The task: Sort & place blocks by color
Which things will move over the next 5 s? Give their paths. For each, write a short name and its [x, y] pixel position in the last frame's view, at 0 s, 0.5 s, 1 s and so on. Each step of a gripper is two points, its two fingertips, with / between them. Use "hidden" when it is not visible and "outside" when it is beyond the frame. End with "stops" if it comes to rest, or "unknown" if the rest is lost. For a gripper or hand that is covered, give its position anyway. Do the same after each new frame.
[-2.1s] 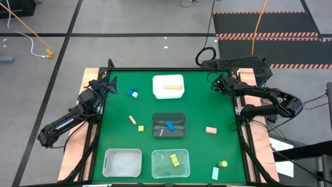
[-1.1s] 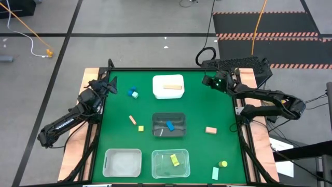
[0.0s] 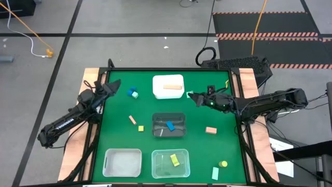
mint green cube: [190, 95] [190, 100] [182, 98] [176, 100] [171, 102] [165, 104] [163, 98] [162, 96] [162, 96] [161, 96] [142, 123]
robot's left gripper: [122, 83]/[121, 80] [125, 88]/[117, 87] [126, 88]/[120, 86] [128, 95]/[120, 95] [137, 93]/[133, 99] [153, 97]/[152, 111] [160, 91]/[162, 106] [163, 85]/[167, 99] [165, 92]/[167, 98] [162, 94]/[164, 100] [144, 116]/[144, 121]
robot's right gripper: [188, 94]/[189, 93] [189, 100]/[189, 99] [180, 99]/[181, 97] [165, 104]/[167, 101] [165, 103]/[166, 101] [164, 104]/[165, 103] [164, 94]/[165, 94] [164, 94]/[165, 94] [164, 95]/[165, 94] [164, 98]/[165, 95] [168, 105]/[170, 101]

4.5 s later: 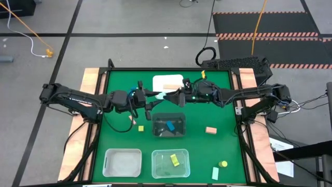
mint green cube: [161, 96] [142, 123] [128, 144] hidden hidden [125, 162] stops
robot's left gripper: [162, 94]/[164, 100] [144, 116]/[144, 121] [126, 145]/[127, 148] [121, 156]/[122, 159] [119, 157]/[124, 163] [133, 153]/[138, 155] [141, 126]/[142, 130] [135, 113]/[133, 118] [134, 116]/[131, 121] [135, 116]/[134, 118] [137, 112]/[137, 115]
robot's right gripper: [164, 98]/[165, 95] [168, 105]/[170, 101] [169, 108]/[171, 106] [170, 119]/[172, 116] [180, 128]/[179, 123] [184, 127]/[182, 121] [183, 123]/[182, 117] [180, 108]/[181, 103] [179, 100]/[182, 96] [180, 99]/[182, 94] [180, 97]/[182, 92]

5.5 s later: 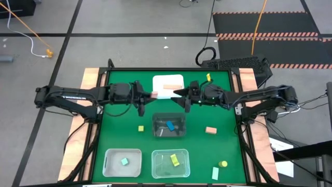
small pink block: [154, 95] [163, 96] [165, 95] [165, 95] [168, 92] [170, 90] [171, 88] [170, 90] [167, 94] stops
robot's left gripper: [156, 97]/[156, 98] [165, 98]/[166, 99] [168, 98]/[169, 99] [168, 97]/[169, 100] [165, 91]/[168, 97] [154, 105]/[158, 109] [141, 114]/[146, 118] [138, 108]/[144, 111] [126, 93]/[132, 94] [126, 91]/[132, 91] [129, 94]/[135, 93]
robot's right gripper: [171, 98]/[173, 92] [165, 100]/[167, 92] [165, 99]/[166, 93] [166, 96]/[166, 95] [168, 92]/[169, 91] [172, 81]/[173, 80] [170, 85]/[171, 84] [167, 86]/[171, 83] [164, 89]/[169, 86] stops

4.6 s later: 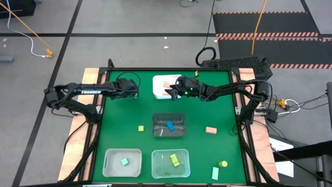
blue cube: hidden hidden hidden hidden hidden [146, 104] [154, 112] [162, 119] [164, 120] [168, 120] [174, 118]
robot's left gripper: [126, 92]/[132, 92] [129, 94]/[135, 94] [128, 93]/[134, 93] [130, 93]/[134, 93] [135, 95]/[138, 96] [148, 107]/[149, 108] [159, 119]/[159, 120] [163, 121]/[163, 120] [163, 119]/[164, 118] [162, 113]/[164, 113] [161, 106]/[163, 106]
robot's right gripper: [164, 89]/[169, 86] [164, 89]/[168, 85] [164, 89]/[168, 85] [164, 89]/[169, 86] [161, 101]/[163, 95] [158, 108]/[158, 99] [159, 122]/[157, 111] [159, 125]/[158, 118] [159, 123]/[158, 121] [162, 124]/[162, 121] [169, 120]/[169, 117]

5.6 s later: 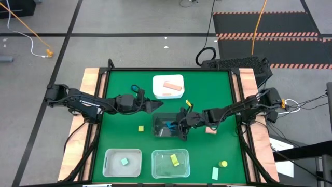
blue cube: [172, 125] [175, 130] [176, 131] stops
yellow cube: [141, 128] [141, 128] [141, 128] [141, 128] [141, 128] [142, 129] [143, 122] [148, 113] [153, 106] [157, 104] [159, 104]
robot's left gripper: [162, 101]/[164, 103] [162, 109]/[163, 112] [151, 131]/[152, 137] [143, 129]/[142, 137] [143, 123]/[143, 131] [141, 125]/[142, 132] [142, 124]/[143, 128] [150, 109]/[152, 110] [157, 107]/[156, 107] [159, 105]/[159, 105] [162, 104]/[162, 103]
robot's right gripper: [169, 127]/[169, 124] [169, 127]/[170, 123] [169, 127]/[170, 123] [169, 126]/[169, 123] [168, 122]/[169, 119] [168, 121]/[169, 118] [168, 121]/[169, 118] [162, 117]/[163, 113] [161, 112]/[163, 102] [159, 111]/[160, 101] [159, 107]/[160, 97]

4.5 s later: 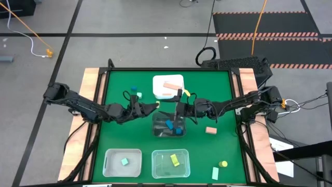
yellow cube: [157, 104] [159, 104] [160, 103] [163, 109] [170, 132] [173, 155] [171, 164] [166, 165] [160, 169] stops
yellow arch block: [175, 160] [175, 160] [175, 160] [175, 160] [175, 160] [175, 160] [175, 158] [175, 155] stops
robot's left gripper: [159, 105]/[159, 105] [162, 104]/[162, 104] [162, 104]/[162, 104] [162, 106]/[163, 106] [158, 105]/[162, 106] [158, 106]/[161, 105] [158, 107]/[161, 107] [159, 112]/[161, 112] stops
robot's right gripper: [159, 110]/[160, 101] [159, 107]/[160, 97] [159, 104]/[160, 99] [162, 112]/[163, 107] [171, 141]/[170, 138] [176, 161]/[175, 157] [172, 173]/[171, 170] [168, 166]/[168, 163] [166, 166]/[165, 160] [182, 159]/[180, 152] [208, 168]/[212, 164]

